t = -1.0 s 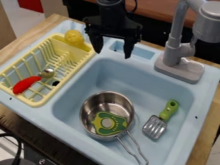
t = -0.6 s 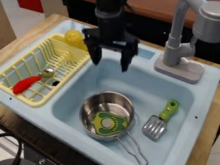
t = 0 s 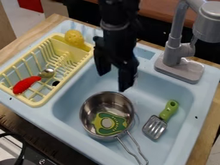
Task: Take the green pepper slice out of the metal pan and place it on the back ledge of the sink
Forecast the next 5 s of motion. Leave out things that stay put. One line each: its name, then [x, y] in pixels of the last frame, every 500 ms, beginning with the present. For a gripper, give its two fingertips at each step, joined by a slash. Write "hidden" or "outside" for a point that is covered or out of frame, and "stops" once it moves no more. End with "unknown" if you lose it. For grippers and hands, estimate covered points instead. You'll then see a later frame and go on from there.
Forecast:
green pepper slice: [109, 124] [109, 124] [109, 124] [109, 124] [107, 125] [102, 121] [95, 103] [102, 95] [121, 105] [119, 89] [117, 73]
black robot gripper: [101, 75]/[122, 91] [100, 93]/[113, 110] [100, 103]/[111, 122] [100, 112]/[110, 132] [101, 118]/[109, 135] [100, 118]/[106, 129] [94, 101]/[101, 108] [99, 92]/[108, 99] [115, 98]/[129, 107] [112, 85]/[127, 91] [108, 71]/[125, 75]

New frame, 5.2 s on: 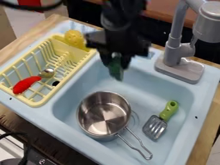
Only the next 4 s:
green pepper slice: [116, 67] [115, 41] [118, 36] [120, 36] [121, 40] [123, 45] [122, 45] [119, 45] [119, 45]
black robot gripper: [107, 66]/[125, 69] [105, 43]/[122, 43] [108, 39]/[124, 37] [110, 39]/[126, 38] [108, 43]/[129, 43] [105, 49]/[132, 49] [104, 49]/[134, 49] [103, 44]/[134, 45] [99, 44]/[130, 44]

